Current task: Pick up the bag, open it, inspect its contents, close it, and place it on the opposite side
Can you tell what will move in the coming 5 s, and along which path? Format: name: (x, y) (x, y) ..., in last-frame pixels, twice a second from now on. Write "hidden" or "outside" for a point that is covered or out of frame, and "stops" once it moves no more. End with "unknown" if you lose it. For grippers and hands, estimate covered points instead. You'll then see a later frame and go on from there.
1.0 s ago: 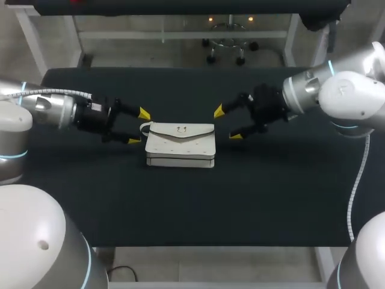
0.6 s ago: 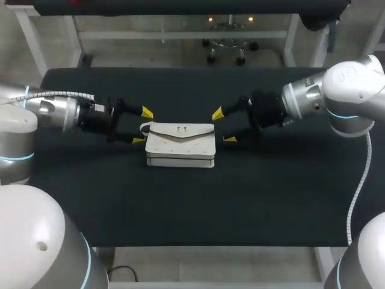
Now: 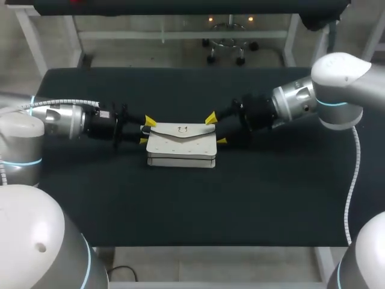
white handbag: (182, 144) (181, 144) (181, 143) (180, 145) (181, 145) (181, 145) (181, 145) (181, 145) (178, 144) (169, 141) (139, 133)
robot's left gripper: (149, 131) (150, 134) (150, 132) (150, 134) (150, 134) (145, 134) (147, 138) (147, 140) (147, 138) (137, 132) (107, 123)
robot's right gripper: (214, 132) (211, 134) (211, 134) (211, 135) (210, 135) (217, 134) (228, 133) (235, 134) (240, 130) (250, 122) (279, 109)

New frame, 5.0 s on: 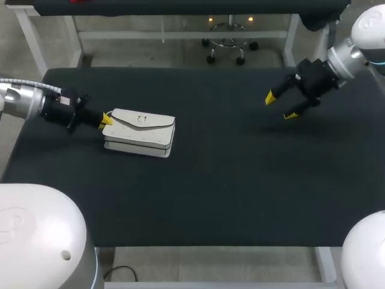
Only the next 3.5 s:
white handbag: (139, 133) (115, 122) (101, 116) (89, 109) (76, 102) (70, 98) stops
robot's left gripper: (107, 123) (83, 113) (67, 107) (61, 103) (41, 91) (38, 89) (36, 90) (28, 83)
robot's right gripper: (279, 109) (296, 97) (307, 91) (309, 89) (319, 84) stops

